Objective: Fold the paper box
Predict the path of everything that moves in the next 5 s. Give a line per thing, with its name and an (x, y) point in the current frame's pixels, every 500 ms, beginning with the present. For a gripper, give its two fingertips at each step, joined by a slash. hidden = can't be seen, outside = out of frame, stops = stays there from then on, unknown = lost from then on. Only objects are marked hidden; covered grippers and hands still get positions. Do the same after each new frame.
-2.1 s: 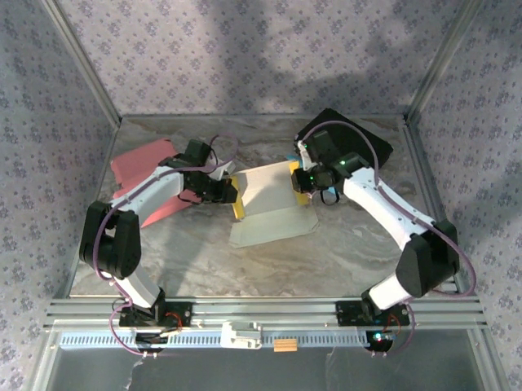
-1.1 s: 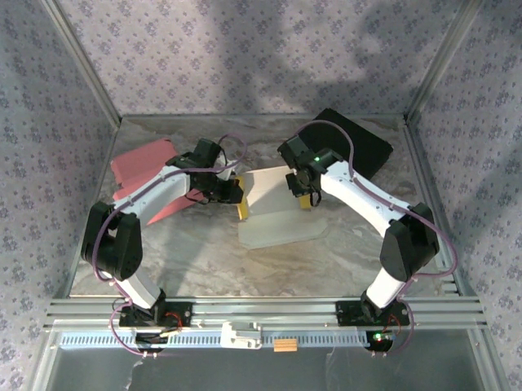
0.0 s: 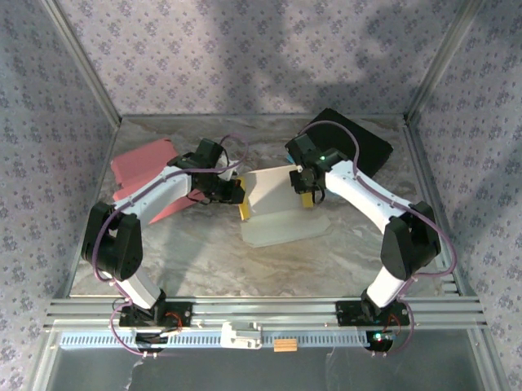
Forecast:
yellow paper box: (281, 207) (282, 208) (283, 209) (284, 209) (284, 209) (284, 211) (283, 213) (282, 213) (274, 218) (266, 229) (265, 225)
robot's left gripper: (243, 202)/(244, 202) (243, 203)/(244, 203) (243, 202)/(244, 202) (245, 201)/(246, 201) (246, 201)/(246, 201) (246, 201)/(246, 201) (246, 201)/(247, 201) (245, 202)/(246, 202) (241, 203)/(242, 203) (235, 218)/(236, 217) (233, 216)/(236, 216)
robot's right gripper: (301, 185)/(310, 183) (305, 186)/(308, 185) (308, 183)/(309, 183) (310, 184)/(311, 184) (310, 183)/(311, 183) (310, 186)/(314, 185) (313, 188)/(313, 188) (311, 186)/(312, 186) (306, 193)/(307, 193) (297, 208)/(298, 208) (296, 209)/(297, 209)

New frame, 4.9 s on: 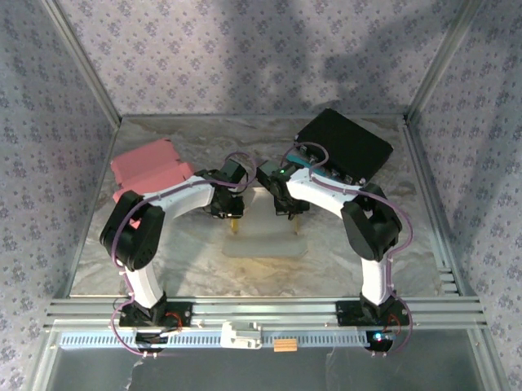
robot's left gripper: (233, 216)/(236, 216) (234, 215)/(236, 215) (231, 215)/(232, 215) (228, 214)/(229, 214) (223, 213)/(231, 212) (224, 207)/(233, 207) (227, 210)/(239, 212) (225, 207)/(238, 208) (225, 211)/(231, 211) stops

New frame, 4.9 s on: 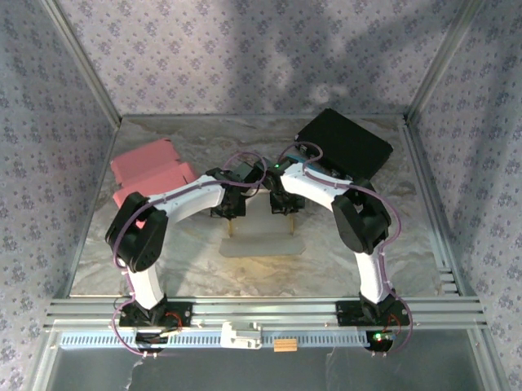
yellow paper box: (261, 225) (261, 225) (260, 223) (262, 217) (265, 210) (267, 205) (266, 205) (266, 205) (268, 205) (270, 205) (265, 205)
robot's left gripper: (227, 213)/(228, 213) (223, 211)/(233, 210) (221, 199)/(234, 196) (196, 191)/(208, 184) (186, 192)/(198, 183) (198, 221)/(203, 218) (219, 212)/(223, 208) (228, 201)/(231, 198) (233, 196)/(237, 192) (228, 194)/(233, 189) (201, 196)/(207, 191)
robot's right gripper: (292, 211)/(292, 211) (292, 211)/(292, 211) (293, 212)/(294, 212) (292, 230)/(293, 230) (289, 236)/(289, 236) (287, 236)/(288, 236) (285, 228)/(292, 241) (273, 176)/(287, 188) (234, 197)/(248, 196) (238, 192)/(240, 192) (241, 185)/(242, 185)

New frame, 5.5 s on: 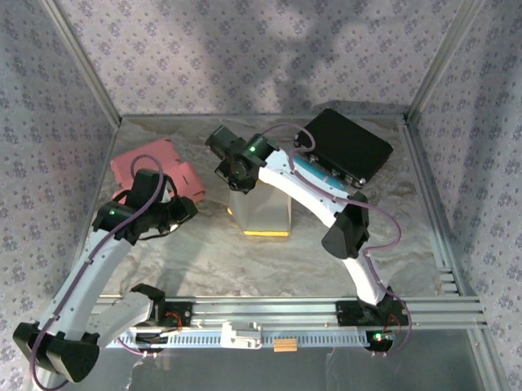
yellow paper box: (261, 205) (263, 206) (260, 204) (255, 202) (251, 204) (249, 214) (257, 210) (258, 206) (256, 202) stops
robot's left gripper: (188, 216)/(195, 211) (187, 220)/(195, 214) (189, 223)/(197, 217) (185, 225)/(194, 219) (184, 228)/(193, 222) (183, 228)/(192, 223) (188, 231)/(198, 225) (196, 224)/(206, 220) (193, 214)/(205, 210) (197, 201)/(210, 199) (205, 191)/(218, 191)
robot's right gripper: (233, 180)/(234, 181) (238, 179)/(239, 179) (238, 166)/(251, 174) (225, 173)/(240, 179) (235, 177)/(235, 177) (251, 174)/(252, 175) (271, 176)/(271, 177) (265, 171)/(267, 178) (264, 146)/(272, 158) (305, 166)/(320, 167) (299, 181)/(310, 179)

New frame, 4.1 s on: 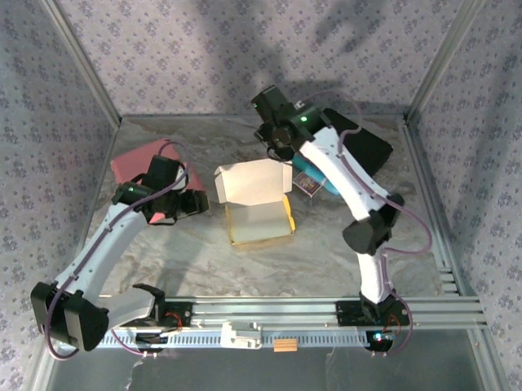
yellow paper box: (256, 201) (256, 201) (256, 200) (256, 200) (256, 200) (256, 200) (254, 199) (253, 189) (251, 179) stops
robot's left gripper: (193, 210)/(205, 206) (199, 199)/(212, 198) (207, 190)/(219, 190) (212, 187)/(223, 187) (218, 185)/(225, 185) (218, 184)/(223, 184) (216, 185)/(220, 185) (218, 178)/(219, 178) (218, 165)/(218, 165) stops
robot's right gripper: (265, 137)/(277, 150) (312, 177)/(325, 178) (297, 179)/(308, 176) (284, 176)/(293, 172) (284, 176)/(292, 173) (284, 175)/(289, 173) (285, 175)/(285, 175) (283, 171)/(283, 171) (278, 159)/(279, 159) (275, 157)/(276, 157) (274, 159)/(275, 159)

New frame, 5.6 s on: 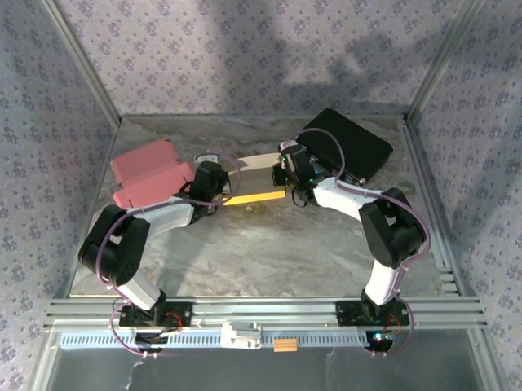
yellow paper box: (253, 179) (256, 182) (257, 184) (257, 185) (257, 186) (258, 187) (259, 189) (258, 193) (257, 196) stops
robot's left gripper: (221, 176)/(221, 176) (223, 177)/(223, 177) (224, 178)/(225, 178) (224, 180)/(224, 180) (224, 180)/(225, 180) (225, 181)/(226, 180) (222, 184)/(227, 183) (214, 198)/(225, 195) (192, 211)/(205, 203) (205, 214)/(218, 205) (222, 210)/(232, 203)
robot's right gripper: (277, 168)/(279, 168) (275, 175)/(286, 178) (266, 151)/(273, 165) (261, 154)/(265, 168) (264, 155)/(266, 167) (264, 166)/(266, 173) (265, 170)/(265, 171) (268, 182)/(268, 183) (269, 196)/(269, 196) (272, 206)/(274, 211) (274, 209)/(278, 217)

